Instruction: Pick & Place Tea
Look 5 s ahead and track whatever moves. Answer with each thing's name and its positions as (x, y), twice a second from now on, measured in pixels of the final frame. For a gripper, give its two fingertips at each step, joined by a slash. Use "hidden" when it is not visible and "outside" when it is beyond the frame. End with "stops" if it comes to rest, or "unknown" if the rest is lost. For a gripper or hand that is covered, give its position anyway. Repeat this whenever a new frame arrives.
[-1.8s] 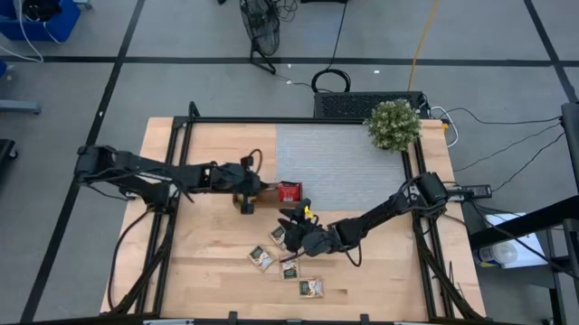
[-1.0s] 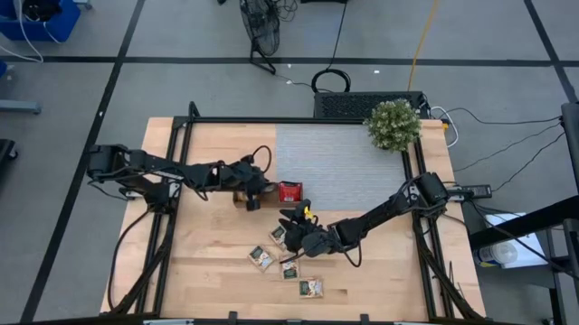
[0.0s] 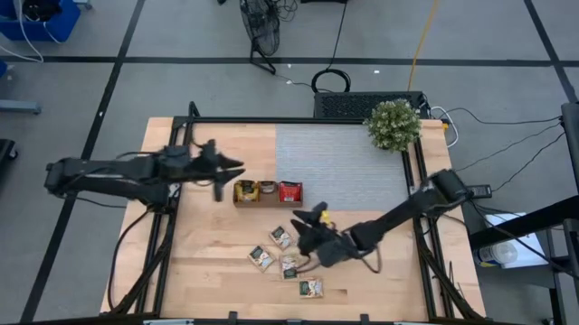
beige and green tea packet: hidden hidden hidden (326, 238) (324, 236) (320, 233) (313, 235) (303, 242) (286, 214) (281, 192) (281, 189)
robot's left gripper: (247, 163)/(249, 169) (224, 184)/(222, 190) (224, 183)/(223, 189) (224, 183)/(223, 189) (224, 183)/(223, 189) (224, 183)/(223, 189) (225, 183)/(223, 189) (225, 183)/(223, 189) (225, 179)/(224, 185) (258, 186)/(258, 192) (277, 182)/(280, 193)
robot's right gripper: (289, 218)/(291, 211) (341, 301)/(336, 290) (337, 303)/(334, 290) (343, 250)/(342, 240) (341, 237)/(339, 228) (336, 234)/(336, 233) (321, 244)/(321, 244) (304, 251)/(304, 251) (289, 222)/(289, 222) (281, 198)/(281, 198) (281, 197)/(281, 197)

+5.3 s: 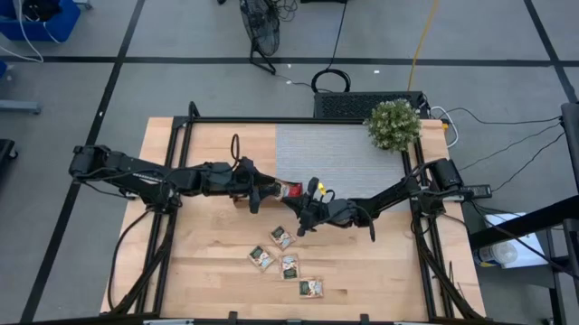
beige and green tea packet: (280, 190) (274, 186) (270, 183) hidden hidden hidden (269, 192) stops
robot's left gripper: (278, 180)/(280, 188) (279, 189)/(279, 189) (260, 180)/(260, 180) (268, 191)/(268, 191) (270, 186)/(270, 186) (270, 181)/(269, 183) (272, 173)/(272, 179) (275, 185)/(276, 192) (265, 186)/(265, 192) stops
robot's right gripper: (281, 197)/(281, 197) (282, 198)/(282, 198) (285, 210)/(285, 209) (292, 211)/(292, 210) (292, 211)/(292, 211) (293, 211)/(293, 211) (293, 212)/(293, 211) (294, 219)/(294, 218) (299, 250)/(296, 244) (288, 248)/(284, 238) (290, 239)/(288, 235)

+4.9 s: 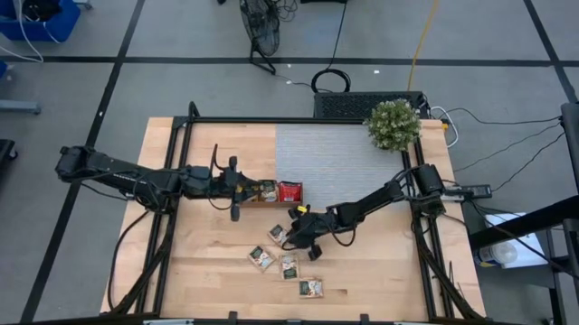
beige and green tea packet: (280, 237) (279, 221) (278, 205) (279, 197) (279, 192) (278, 191) (275, 194) (263, 191) (267, 190) stops
robot's left gripper: (264, 184)/(265, 190) (264, 184)/(265, 190) (265, 187)/(265, 192) (269, 193)/(272, 201) (269, 187)/(272, 195) (270, 187)/(272, 195) (273, 191)/(273, 192) (265, 193)/(265, 193) (266, 191)/(266, 191) (270, 193)/(270, 193) (270, 186)/(271, 191)
robot's right gripper: (290, 241)/(287, 235) (288, 234)/(288, 234) (287, 210)/(287, 210) (287, 199)/(287, 199) (286, 198)/(286, 198) (286, 197)/(286, 197) (283, 199)/(283, 199) (295, 210)/(295, 210) (323, 207)/(323, 207) (332, 205)/(332, 205) (331, 208)/(331, 208)

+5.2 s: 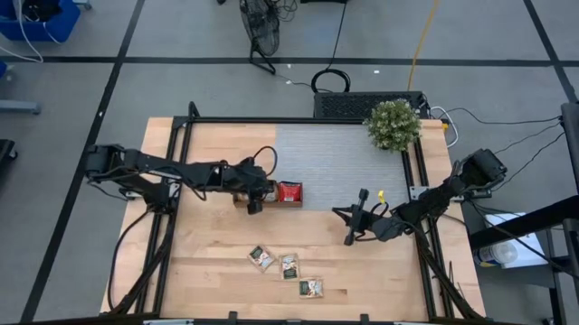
robot's left gripper: (270, 184)/(271, 191) (268, 191)/(268, 192) (269, 197)/(269, 197) (268, 198)/(268, 198) (268, 202)/(268, 202) (268, 189)/(268, 189) (271, 194)/(271, 195) (271, 197)/(271, 197) (271, 187)/(271, 188) (272, 188)/(272, 190) (265, 190)/(265, 192)

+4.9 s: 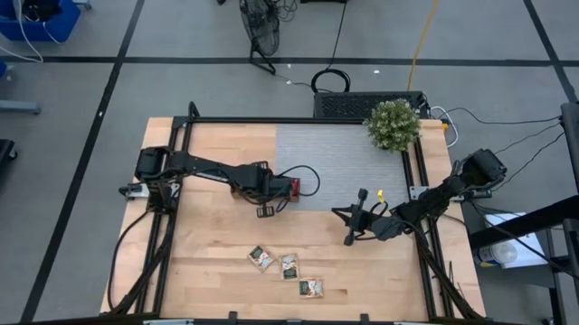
beige and green tea packet: (310, 288) (310, 288) (310, 288) (310, 288) (310, 288) (310, 288) (310, 288) (310, 288) (311, 289) (322, 300) (322, 300)
robot's left gripper: (268, 187)/(268, 189) (261, 191)/(261, 192) (267, 189)/(268, 191) (266, 188)/(266, 189) (272, 188)/(273, 191) (292, 198)/(293, 202) (284, 212)/(284, 216) stops
robot's right gripper: (330, 208)/(330, 208) (330, 208)/(330, 208) (330, 208)/(330, 208) (330, 208)/(330, 208) (330, 208)/(330, 208) (329, 219)/(329, 219) (333, 286)/(326, 274) (321, 291)/(314, 282) (326, 279)/(319, 274) (322, 262)/(318, 255) (330, 304)/(324, 291)

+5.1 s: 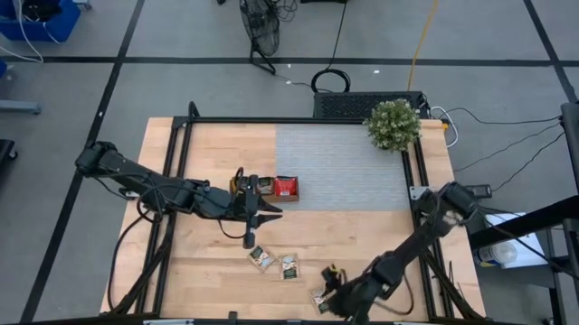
beige and green tea packet: (322, 301) (315, 271) (311, 249) hidden hidden hidden (316, 250) (316, 260) (311, 264) (301, 264) (293, 264)
robot's right gripper: (329, 312)/(322, 299) (319, 296)/(315, 286) (305, 251)/(304, 244) (306, 227)/(305, 219) (326, 239)/(326, 231) (297, 241)/(296, 234) (318, 229)/(318, 223) (323, 250)/(323, 243) (323, 269)/(318, 253) (320, 268)/(317, 253) (317, 261)/(316, 258)

